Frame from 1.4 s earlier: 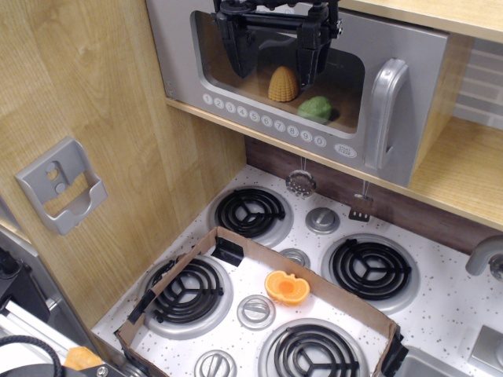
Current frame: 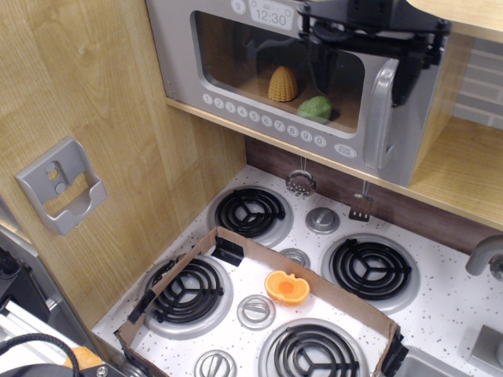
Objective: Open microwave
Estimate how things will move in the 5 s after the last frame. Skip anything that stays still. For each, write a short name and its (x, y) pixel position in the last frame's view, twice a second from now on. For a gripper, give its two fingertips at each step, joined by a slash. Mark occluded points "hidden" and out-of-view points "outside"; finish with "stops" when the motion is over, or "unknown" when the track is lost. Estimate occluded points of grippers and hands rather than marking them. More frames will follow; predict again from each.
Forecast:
gray microwave door: (294, 82) (294, 82) (294, 82) (294, 83) (293, 84) (290, 88) (287, 91) stops
black robot gripper: (325, 93)/(398, 106) (339, 84)/(408, 100) (354, 82)/(419, 99) (356, 96)/(414, 111) (358, 121)/(388, 130) (344, 134)/(378, 143) (327, 160)/(388, 171) (311, 186)/(398, 199) (409, 161)/(498, 188) (466, 128)/(501, 150) (466, 119)/(501, 140)

